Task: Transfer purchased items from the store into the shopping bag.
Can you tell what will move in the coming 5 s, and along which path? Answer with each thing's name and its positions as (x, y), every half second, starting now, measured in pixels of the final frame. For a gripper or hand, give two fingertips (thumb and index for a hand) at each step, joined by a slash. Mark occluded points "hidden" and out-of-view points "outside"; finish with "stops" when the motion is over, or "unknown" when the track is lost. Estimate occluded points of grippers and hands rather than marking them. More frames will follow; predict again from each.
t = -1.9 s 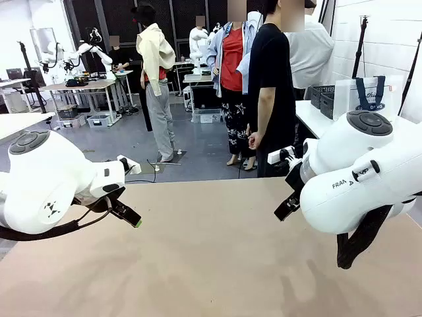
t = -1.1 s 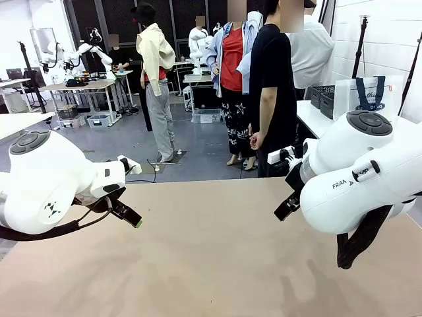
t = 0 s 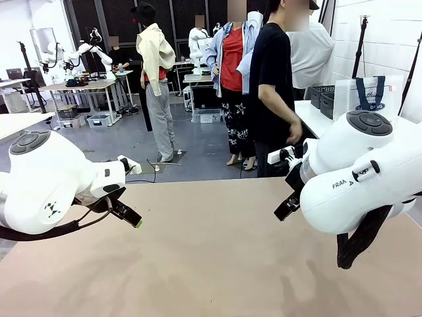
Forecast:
translucent shopping bag with navy handles: (368, 106) (368, 106) (365, 105) (357, 102) (347, 97) (326, 98) (275, 122) (229, 155) (209, 179) (204, 191) (203, 193)
hand on the left: (299, 137)/(292, 143) (325, 119)/(323, 124) (337, 106)/(339, 110) (329, 102)/(331, 107) (312, 100)/(314, 105) (286, 104)/(288, 108) (253, 121)/(253, 127) (217, 123)/(214, 130) (201, 151)/(198, 159) (196, 168)/(194, 175) (196, 168)/(194, 175)
hand on the right: outside outside (318, 102)/(322, 107) (323, 102)/(328, 106) (306, 96)/(311, 100) outside outside (240, 177)/(249, 189) (230, 190)/(238, 202) (225, 198)/(231, 210) (230, 193)/(235, 204)

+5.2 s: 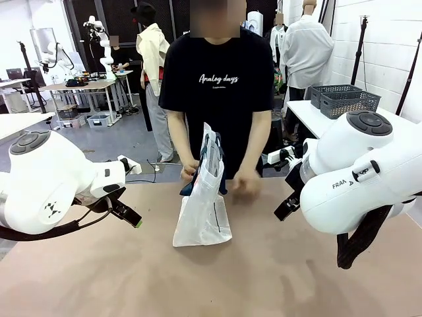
dark gray plastic basket: (349, 104) (349, 104) (349, 104) hidden (349, 104) (349, 104) (349, 104) (349, 104) (349, 104) (346, 103) (342, 99)
hand on the left: (196, 167)/(193, 174) (199, 170)/(196, 178) (202, 173)/(199, 182) (202, 172)/(200, 181) outside (275, 174)/(272, 184) (295, 161)/(289, 167) (300, 161)/(293, 167) (316, 139)/(309, 146) (327, 106)/(327, 114) (331, 96)/(339, 104)
hand on the right: (233, 189)/(238, 200) (257, 175)/(261, 186) (281, 161)/(284, 171) outside outside outside (310, 102)/(307, 108) (327, 95)/(326, 104) (328, 96)/(327, 108) (326, 94)/(327, 100) outside
robot's left gripper: (138, 225)/(118, 213) (138, 225)/(118, 213) (143, 223)/(123, 210) (143, 191)/(124, 180) (162, 151)/(139, 148) (165, 150)/(142, 147) (186, 144)/(160, 145) (195, 140)/(168, 142) (203, 144)/(175, 149) (208, 142)/(179, 149) (210, 148)/(180, 154)
robot's right gripper: (300, 202)/(278, 218) (300, 202)/(278, 218) (289, 203)/(267, 219) (282, 175)/(260, 189) (286, 137)/(263, 145) (283, 135)/(261, 143) (265, 134)/(240, 134) (255, 132)/(230, 131) (245, 143)/(219, 139) (240, 143)/(213, 136) (240, 149)/(214, 143)

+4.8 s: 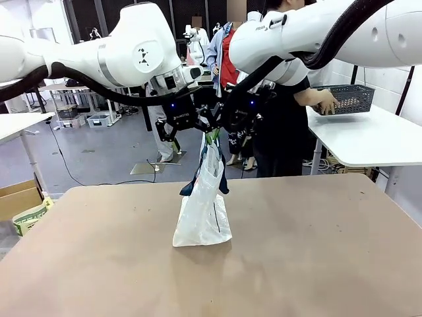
translucent shopping bag with navy handles: (203, 193) (203, 193) (203, 193) (203, 193) (204, 194) (204, 191) (205, 188) (205, 182) (200, 177) (202, 179) (205, 181)
dark gray plastic basket: (342, 100) (342, 98) (336, 102) (334, 116) (323, 135) (322, 157) (322, 178) (328, 197) (330, 206) stops
brown spiral notebook: hidden hidden hidden hidden (319, 140) (314, 161) (310, 182) (315, 200) (317, 209) stops
red and white correction tape: hidden hidden hidden hidden hidden hidden (337, 192) (345, 214) (348, 225) (345, 223) (345, 222)
hand on the left: (332, 98)/(340, 106) (331, 94)/(339, 102) (326, 98)/(335, 104) (309, 108)/(318, 115) (283, 116)/(291, 127) (281, 131)/(283, 147) (280, 146)/(278, 166) (283, 159)/(281, 180) (283, 167)/(281, 187) (281, 165)/(276, 183) (281, 159)/(275, 168)
hand on the right: outside outside (308, 85)/(312, 90) (312, 92)/(313, 98) (308, 104)/(311, 108) (317, 123)/(321, 125) (326, 141)/(331, 141) (331, 154)/(338, 154) (332, 161)/(339, 160) (329, 160)/(334, 158) (326, 161)/(334, 161)
robot's left gripper: (210, 145)/(180, 151) (210, 151)/(180, 157) (210, 156)/(180, 161) (210, 157)/(181, 162) (206, 161)/(186, 164) (198, 163)/(193, 164) (180, 162)/(180, 162) (161, 171)/(160, 171) (138, 170)/(137, 170) (136, 163)/(136, 162) (161, 167)/(161, 167)
robot's right gripper: (240, 146)/(213, 139) (240, 152)/(214, 146) (240, 156)/(214, 150) (239, 157)/(213, 151) (232, 159)/(216, 155) (222, 161)/(219, 160) (230, 158)/(230, 158) (247, 154)/(247, 154) (255, 151)/(254, 151) (267, 156)/(267, 157) (244, 149)/(243, 149)

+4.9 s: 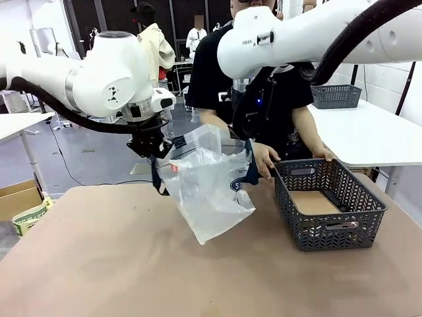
translucent shopping bag with navy handles: (206, 180) (203, 182) (200, 184) (198, 186) (198, 187) (199, 189) (200, 192) stops
brown spiral notebook: (315, 207) (314, 207) (313, 206) (313, 206) (306, 179) (300, 152) (292, 131) (285, 123) (258, 107) (208, 88) (194, 104)
black scissors: (335, 201) (334, 200) (333, 200) (332, 199) (329, 202) (327, 204) (326, 205) hidden (321, 202) (320, 195) (309, 148)
yellow and black utility knife: hidden hidden hidden hidden hidden hidden (315, 210) hidden hidden hidden (313, 143)
hand on the left: (280, 159)/(274, 168) (286, 159)/(279, 166) (292, 160)/(285, 164) (299, 160)/(291, 162) (292, 149)/(287, 155) (286, 138)/(284, 147) (282, 132)/(282, 143) outside outside (205, 94)/(211, 103) (191, 89)/(179, 86)
hand on the right: (328, 159)/(334, 158) (321, 166)/(333, 170) (315, 173)/(331, 181) (308, 180)/(329, 192) (305, 189)/(332, 199) (303, 199)/(335, 206) (306, 206)/(333, 211) (314, 207)/(326, 212) (318, 203)/(330, 211) (316, 189)/(331, 199) (308, 143)/(316, 155)
robot's left gripper: (156, 168)/(155, 167) (170, 163)/(169, 163) (149, 168)/(148, 168) (155, 163)/(154, 163) (154, 164)/(154, 164) (153, 164)/(153, 164) (156, 168)/(156, 168) (159, 175)/(158, 175) stops
robot's right gripper: (250, 152)/(250, 152) (233, 152)/(233, 152) (241, 156)/(241, 156) (239, 165)/(239, 165) (241, 167)/(241, 167) (241, 168)/(240, 168) (242, 176)/(242, 176) stops

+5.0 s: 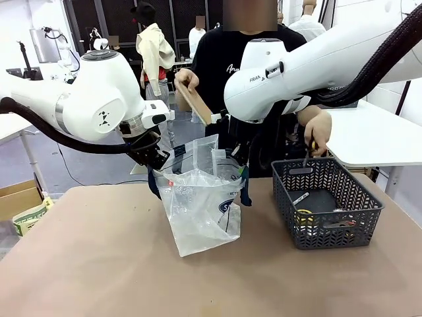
brown spiral notebook: (194, 104) (198, 131) (201, 155) (201, 174) (201, 193) (201, 197) stops
black scissors: (309, 148) (294, 137) (274, 127) (247, 118) (220, 109) (200, 129) (191, 151) (198, 150) (199, 160) hidden hidden
yellow and black utility knife: (313, 143) hidden hidden hidden (222, 107) (207, 124) hidden (199, 133) hidden hidden hidden
hand on the left: (191, 89)/(179, 86) (195, 112)/(185, 120) (200, 119)/(191, 136) (205, 104)/(198, 123) (211, 88)/(205, 111) (195, 107)/(189, 121) (187, 128)/(181, 138) (185, 122)/(179, 133) (192, 136)/(183, 148) outside outside
hand on the right: (308, 143)/(316, 155) (291, 131)/(293, 142) (271, 120)/(269, 131) (245, 111)/(243, 122) (219, 102)/(217, 113) (200, 117)/(204, 139) (195, 141)/(202, 160) (189, 125)/(195, 137) (189, 95)/(193, 102) (240, 129)/(251, 133) (320, 197)/(344, 201)

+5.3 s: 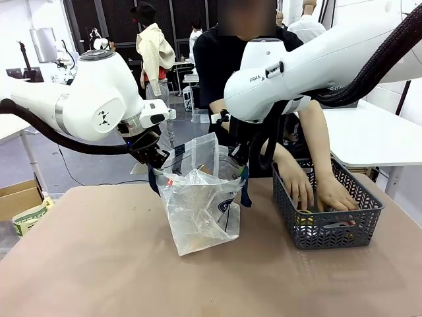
yellow box cutter: (346, 228) hidden (337, 207) (327, 159) (318, 120) hidden (189, 164) hidden hidden hidden hidden
red and white correction tape: (343, 221) (338, 215) (338, 202) (334, 156) (330, 120) hidden (196, 144) hidden hidden hidden hidden
white and blue eraser: (308, 230) (308, 230) hidden hidden (284, 159) (202, 123) (182, 119) (189, 135) hidden hidden hidden
black and white marker: (300, 199) hidden (305, 201) (304, 200) (303, 199) (303, 199) (303, 199) (303, 199) (303, 199) (307, 201) (315, 203)
hand on the left: (312, 203)/(304, 210) (317, 213)/(311, 221) (312, 210)/(304, 217) (311, 185)/(307, 193) (282, 152)/(280, 162) (204, 116)/(199, 124) (187, 112)/(179, 119) (194, 127)/(184, 134) (206, 131)/(192, 143) (244, 145)/(233, 158) (298, 190)/(292, 196)
hand on the right: (322, 211)/(346, 211) (323, 211)/(344, 215) (325, 199)/(344, 207) (320, 154)/(335, 163) (315, 118)/(328, 127) outside (194, 137)/(199, 157) (196, 143)/(202, 160) outside outside (323, 198)/(330, 203)
robot's right gripper: (242, 174)/(242, 174) (242, 174)/(242, 174) (242, 174)/(242, 174) (242, 174)/(242, 174) (242, 174)/(242, 174) (242, 174)/(242, 174) (242, 174)/(242, 174) (242, 174)/(242, 174) (246, 172)/(246, 172) (247, 169)/(247, 169) (250, 166)/(250, 166)

